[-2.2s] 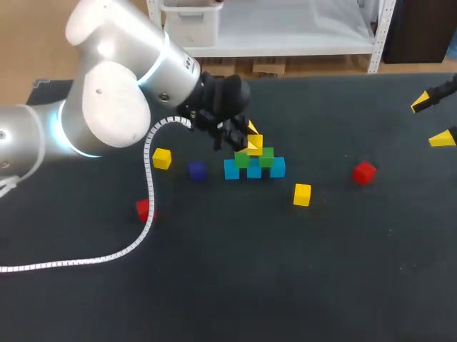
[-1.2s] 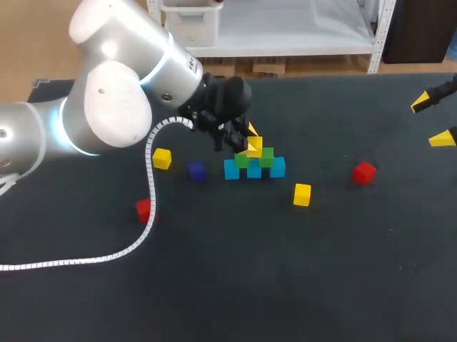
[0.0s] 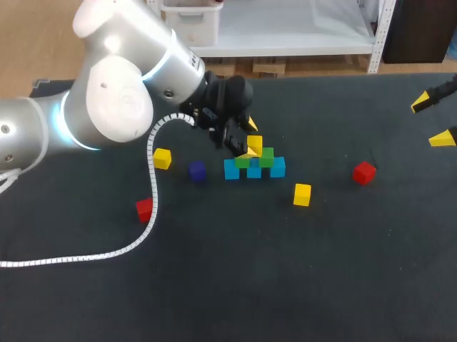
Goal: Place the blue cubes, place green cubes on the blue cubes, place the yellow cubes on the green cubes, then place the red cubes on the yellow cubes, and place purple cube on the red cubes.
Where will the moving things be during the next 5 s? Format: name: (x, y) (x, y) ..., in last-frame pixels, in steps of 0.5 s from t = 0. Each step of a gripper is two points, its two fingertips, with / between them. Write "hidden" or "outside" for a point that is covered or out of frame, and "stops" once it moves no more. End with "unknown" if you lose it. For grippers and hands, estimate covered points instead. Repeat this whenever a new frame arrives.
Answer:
yellow cube: (162, 159) (162, 159) (162, 159) (162, 159) (162, 159) (162, 159) (165, 156) (176, 152) (198, 145) (220, 138) (230, 141)
robot's left gripper: (254, 133)/(253, 153) (231, 117)/(231, 152) (188, 122)/(182, 159) (164, 127)/(152, 161) (163, 136)/(149, 168) (165, 140)/(152, 168) (162, 149)/(157, 159) (165, 138)/(162, 148) (190, 120)/(189, 131) (217, 130)/(216, 141) (222, 135)/(224, 145)

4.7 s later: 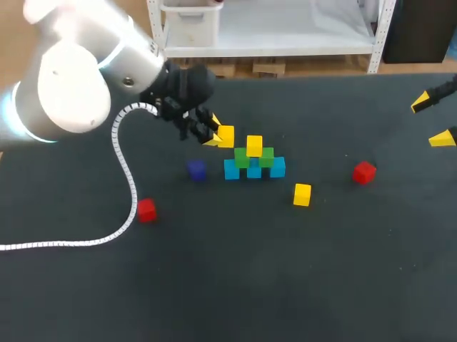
yellow cube: (226, 137) (232, 143) (234, 146) (238, 146) stops
robot's left gripper: (218, 130)/(218, 141) (224, 139)/(226, 150) (226, 140)/(227, 151) (229, 141)/(231, 151) (230, 141)/(231, 151) (230, 141)/(232, 151) (230, 141)/(231, 151) (230, 138)/(232, 155) (219, 118)/(223, 149) (169, 110)/(167, 143) (133, 97)/(126, 131)

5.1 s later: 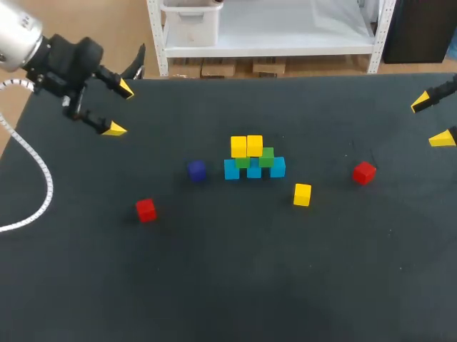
yellow cube: (302, 194) (302, 194) (302, 194) (302, 194) (302, 194) (302, 194) (302, 194) (303, 190) (305, 177) (296, 159) (286, 149)
robot's right gripper: (429, 141)/(413, 110) (404, 154)/(379, 121) (356, 178)/(334, 145) (323, 204)/(316, 169) (311, 206)/(321, 171) (299, 211)/(311, 176) (301, 204)/(307, 180) (302, 198)/(305, 186) (304, 186)/(305, 174) (301, 158)/(301, 146) (281, 149)/(281, 138)

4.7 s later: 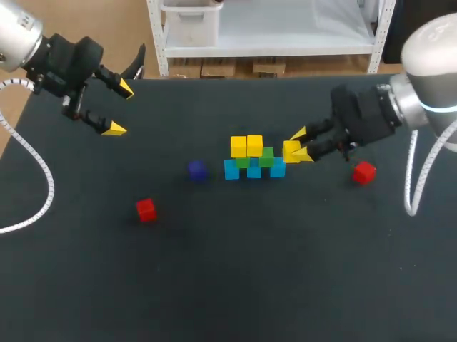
yellow cube: (291, 152) (283, 146) (276, 144) (272, 146) stops
robot's right gripper: (293, 155)/(293, 144) (280, 147)/(280, 136) (277, 149)/(277, 138) (273, 149)/(273, 139) (271, 149)/(272, 139) (272, 154)/(272, 134) (288, 154)/(284, 123) (359, 162)/(335, 129) (382, 172)/(348, 146) (383, 179)/(351, 153) (377, 181)/(349, 159)

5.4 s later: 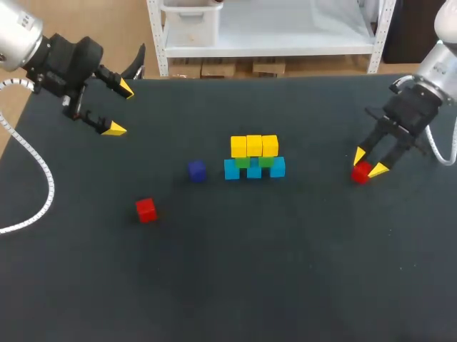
red cube: (362, 172) (350, 150) (307, 133) (282, 133) (266, 133) stops
robot's right gripper: (367, 175)/(356, 166) (354, 153)/(345, 144) (309, 136)/(305, 126) (279, 133)/(279, 122) (263, 136)/(264, 125) (263, 137)/(264, 125) (263, 138)/(264, 126) (262, 138)/(263, 127) (262, 144)/(263, 123) (277, 144)/(275, 112) (345, 148)/(337, 115)

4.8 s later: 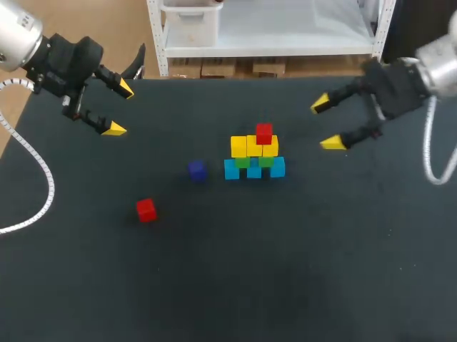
red cube: (146, 210) (146, 210) (146, 210) (146, 210) (146, 210) (146, 210) (146, 210) (146, 210) (146, 210) (152, 199) (155, 192)
robot's left gripper: (130, 96)/(123, 130) (130, 96)/(123, 130) (144, 104)/(131, 141) (140, 152)/(109, 187) (166, 181)/(125, 203) (166, 203)/(120, 209) (174, 204)/(129, 213) (169, 205)/(132, 217) (160, 205)/(132, 215) (158, 203)/(144, 208) (157, 156)/(145, 165)
robot's right gripper: (322, 144)/(314, 111) (369, 156)/(361, 122) (378, 158)/(368, 124) stops

